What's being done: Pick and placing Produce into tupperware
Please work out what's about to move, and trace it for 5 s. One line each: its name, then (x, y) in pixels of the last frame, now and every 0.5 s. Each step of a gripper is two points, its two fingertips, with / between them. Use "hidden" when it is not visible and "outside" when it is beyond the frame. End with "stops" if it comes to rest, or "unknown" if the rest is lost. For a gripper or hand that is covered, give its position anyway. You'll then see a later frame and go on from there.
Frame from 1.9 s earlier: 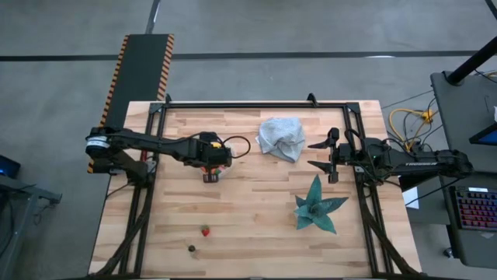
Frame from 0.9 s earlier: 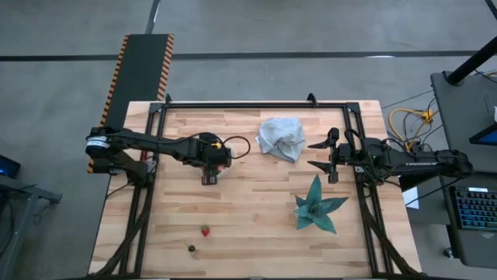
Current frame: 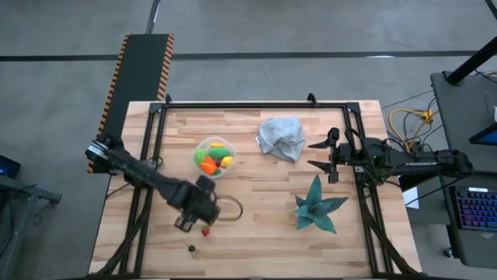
red toy strawberry: (205, 231) hidden hidden hidden hidden hidden hidden hidden hidden (223, 174) (219, 159)
robot's left gripper: (206, 202)/(200, 212) (207, 210)/(198, 216) (214, 217)/(205, 223) (214, 222)/(204, 226) (215, 223)/(206, 226) (214, 225)/(207, 227) (210, 226)/(210, 226) (213, 222)/(213, 222) (222, 206)/(222, 206) (217, 166)/(217, 166) (210, 154)/(210, 154)

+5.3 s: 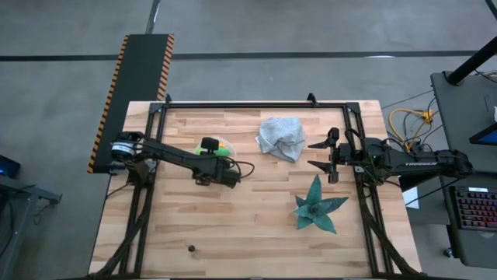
robot's left gripper: (209, 155)/(209, 155) (211, 156)/(210, 160) (209, 179)/(207, 185) (191, 225)/(188, 232) (190, 241)/(187, 247) (191, 242)/(188, 248) (191, 241)/(188, 247) (189, 243)/(189, 243) (199, 231)/(199, 231) (210, 196)/(210, 196) (211, 152)/(211, 152)

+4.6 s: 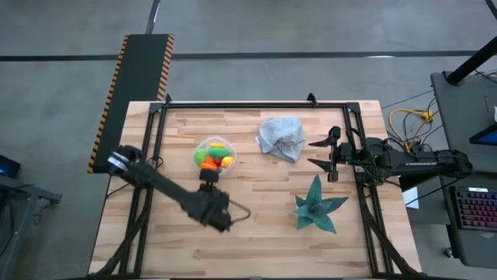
robot's left gripper: (213, 186)/(213, 186) (211, 147)/(211, 147) (212, 138)/(212, 138) (212, 142)/(212, 142) (212, 142)/(213, 148) (229, 138)/(230, 142) (248, 138)/(248, 138) (215, 143)/(215, 143) (196, 152)/(196, 152) (191, 160)/(191, 160) (188, 160)/(188, 160)

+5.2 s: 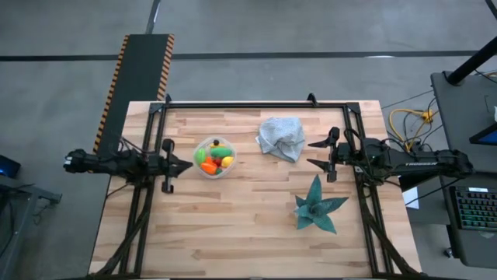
robot's right gripper: (306, 158)/(307, 146) (306, 158)/(307, 145) (306, 158)/(307, 145) (307, 158)/(307, 150) (312, 159)/(312, 159) (317, 160)/(317, 160) (317, 160)/(317, 160) (314, 162)/(314, 162) stops

